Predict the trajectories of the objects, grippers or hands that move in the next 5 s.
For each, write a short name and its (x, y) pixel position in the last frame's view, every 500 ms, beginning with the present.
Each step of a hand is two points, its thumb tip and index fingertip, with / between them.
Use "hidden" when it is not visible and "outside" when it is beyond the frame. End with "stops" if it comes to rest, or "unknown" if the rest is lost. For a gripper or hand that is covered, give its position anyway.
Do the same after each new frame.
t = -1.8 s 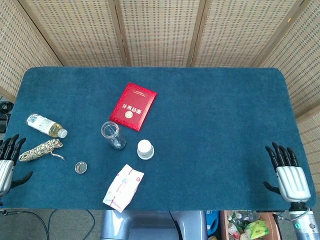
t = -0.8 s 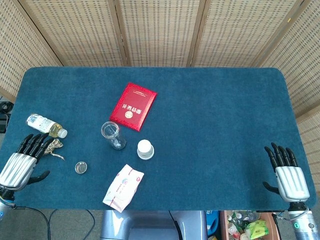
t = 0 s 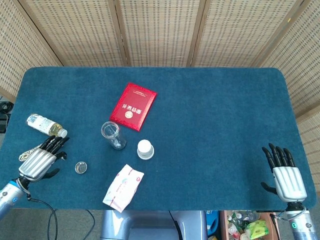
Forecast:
small round metal tea strainer: (81, 167) (81, 167) (81, 167) (81, 167) (81, 167) (81, 167) (81, 167) (81, 161) (81, 155) (93, 137) (105, 130)
left robot hand: (59, 170)/(66, 158) (70, 166)/(77, 158) (75, 168)/(81, 160) (78, 170)/(83, 163) (79, 170)/(83, 164) (79, 169)/(83, 163) (79, 168)/(83, 162) (79, 161)/(82, 155) (79, 155)/(82, 149) (91, 136)/(94, 130) (104, 129)/(108, 122)

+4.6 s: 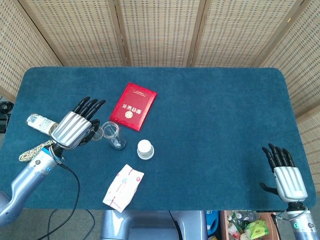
small round metal tea strainer: (95, 133) (107, 129) stops
left robot hand: (94, 133)/(97, 127) (106, 128)/(110, 121) (108, 128)/(112, 121) (109, 128)/(113, 121) (108, 127)/(113, 119) (106, 126)/(115, 111) (102, 131)/(114, 111) (91, 144)/(106, 124) (88, 142)/(101, 129) (92, 141)/(104, 130) (96, 141)/(107, 131)

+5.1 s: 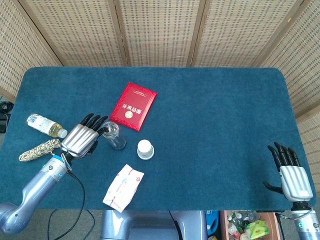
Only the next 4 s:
left robot hand: (97, 142)/(108, 131) (99, 143)/(110, 133) (99, 143)/(108, 133) (98, 142)/(108, 132) (98, 142)/(108, 133) (97, 141)/(105, 133) (95, 136)/(103, 127) (90, 140)/(98, 119) (69, 160)/(72, 129)

